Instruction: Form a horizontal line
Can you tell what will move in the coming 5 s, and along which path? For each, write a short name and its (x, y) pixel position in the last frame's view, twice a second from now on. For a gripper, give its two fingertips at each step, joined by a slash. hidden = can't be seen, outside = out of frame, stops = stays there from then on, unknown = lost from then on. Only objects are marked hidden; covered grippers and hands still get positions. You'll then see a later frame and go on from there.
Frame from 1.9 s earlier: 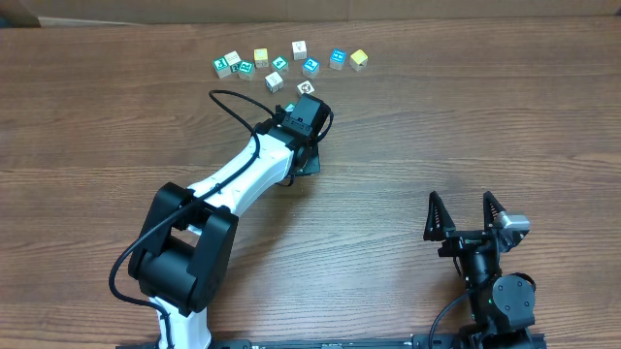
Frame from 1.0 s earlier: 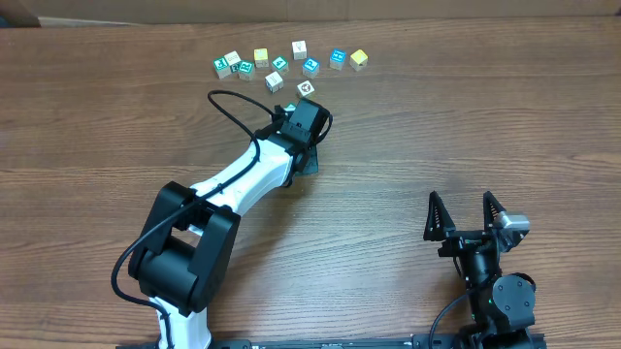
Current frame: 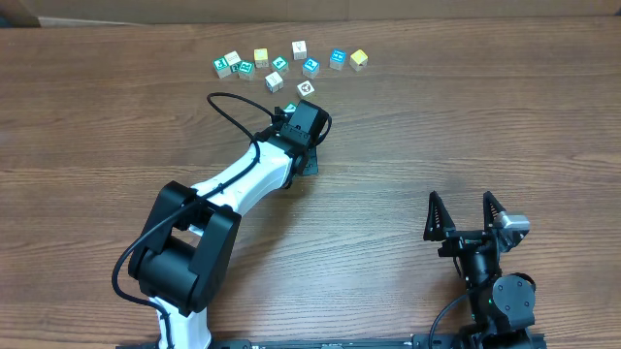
robot's left gripper: (286, 160)/(297, 159) (285, 161)/(298, 160) (283, 161)/(300, 160) (267, 115)/(298, 112) (188, 93)/(226, 79) (170, 97)/(214, 78) stops
robot's right gripper: (436, 194)/(484, 193) (436, 194)/(484, 193) (436, 194)/(484, 193) (436, 194)/(484, 193) (436, 194)/(484, 193) (436, 194)/(484, 193) (436, 194)/(484, 193) (434, 193)/(482, 188) (452, 171)/(506, 166) (420, 78)/(478, 76) (358, 83)/(391, 83)

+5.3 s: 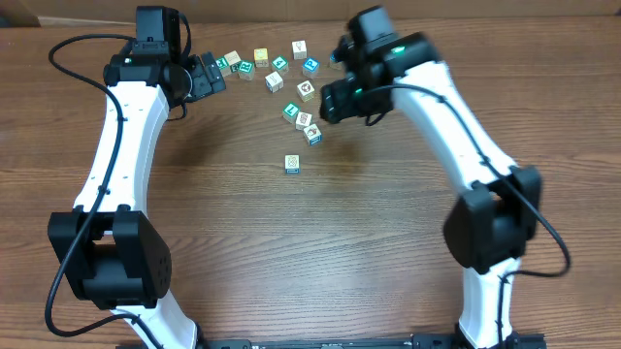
white and blue block with brown picture: (312, 134) (313, 135) (313, 136) hidden hidden hidden (322, 155) (322, 157) (321, 160) (318, 162) (315, 162)
robot's right gripper: (325, 116)/(358, 107) (312, 129)/(338, 119) (302, 138)/(318, 130) (307, 136)/(318, 130) (317, 135)/(326, 132) (320, 143)/(328, 143) (320, 155)/(329, 155) (316, 157)/(332, 156) (318, 158)/(328, 158) (312, 161)/(325, 160) (309, 153)/(324, 153)

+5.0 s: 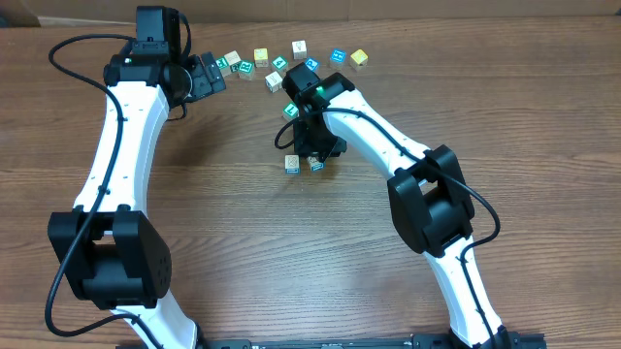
robot's right gripper: (309, 153)/(324, 153) (318, 152)/(331, 152) (333, 139)/(341, 140) (364, 153)/(364, 153) (342, 162)/(342, 162) (337, 166)/(337, 166) (324, 168)/(324, 168) (324, 163)/(324, 163) stops

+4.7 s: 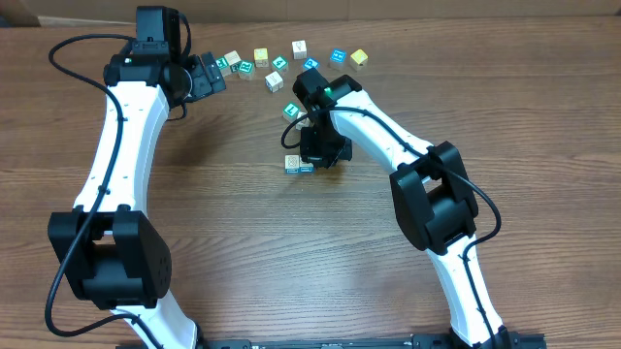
robot's right gripper: (319, 165)/(319, 165) (321, 155)/(321, 155) (314, 144)/(314, 144) (311, 146)/(311, 146) (308, 147)/(308, 147) (308, 150)/(308, 150) (308, 151)/(308, 151) (308, 151)/(308, 151) (307, 151)/(307, 151) (316, 144)/(316, 144) (330, 160)/(330, 160)

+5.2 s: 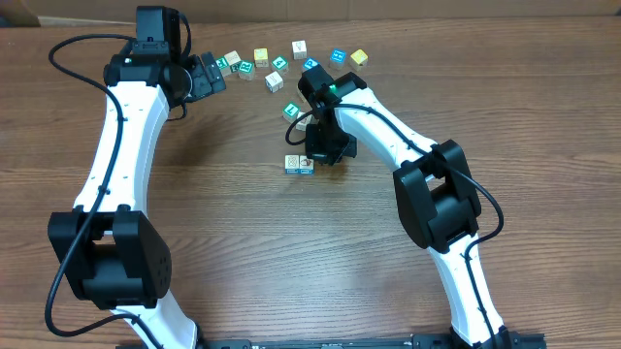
robot's right gripper: (324, 161)/(324, 161) (318, 159)/(318, 159) (320, 162)/(320, 162) (331, 172)/(331, 172) (324, 166)/(324, 166) (323, 151)/(325, 151) (328, 91)/(340, 92) (308, 82)/(329, 82) (291, 117)/(317, 115) (306, 123)/(320, 123) (312, 115)/(329, 113)

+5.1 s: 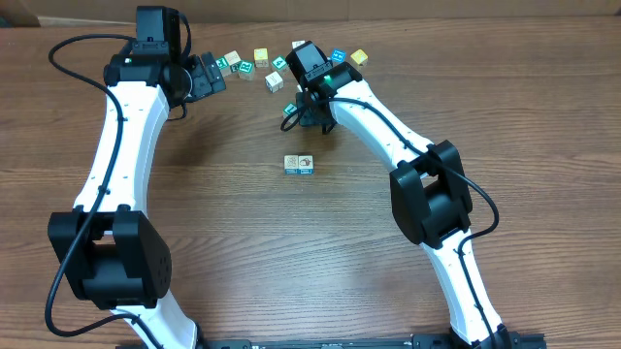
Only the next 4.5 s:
white picture block: hidden hidden hidden hidden hidden (346, 145) (343, 156) (338, 161) stops
robot's right gripper: (311, 115)/(329, 112) (317, 118)/(329, 117) (319, 123)/(335, 121) (320, 117)/(331, 115) (328, 122)/(338, 120) (345, 138)/(354, 137) (340, 156)/(349, 155) (336, 158)/(345, 158) stops

